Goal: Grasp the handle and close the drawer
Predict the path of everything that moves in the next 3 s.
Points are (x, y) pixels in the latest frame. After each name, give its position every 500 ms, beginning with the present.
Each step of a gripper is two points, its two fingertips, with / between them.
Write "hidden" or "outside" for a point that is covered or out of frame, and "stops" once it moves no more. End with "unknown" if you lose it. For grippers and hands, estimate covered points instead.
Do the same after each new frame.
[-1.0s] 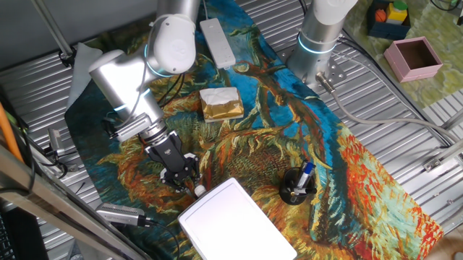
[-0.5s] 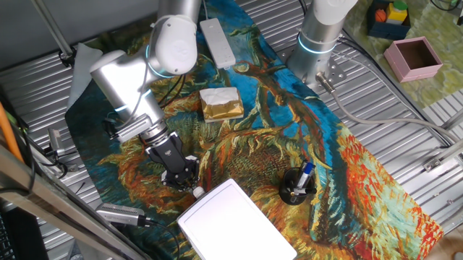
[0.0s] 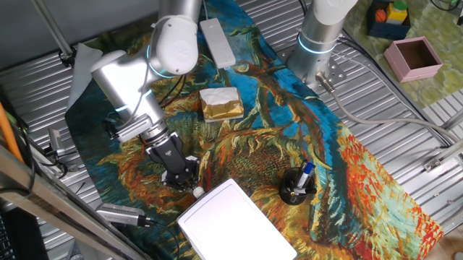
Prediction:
gripper: (198, 196)/(198, 196) (198, 196)/(198, 196) (199, 198)/(199, 198) (199, 197)/(199, 197) (199, 186)/(195, 189) (201, 170)/(189, 177) (201, 160)/(188, 166)

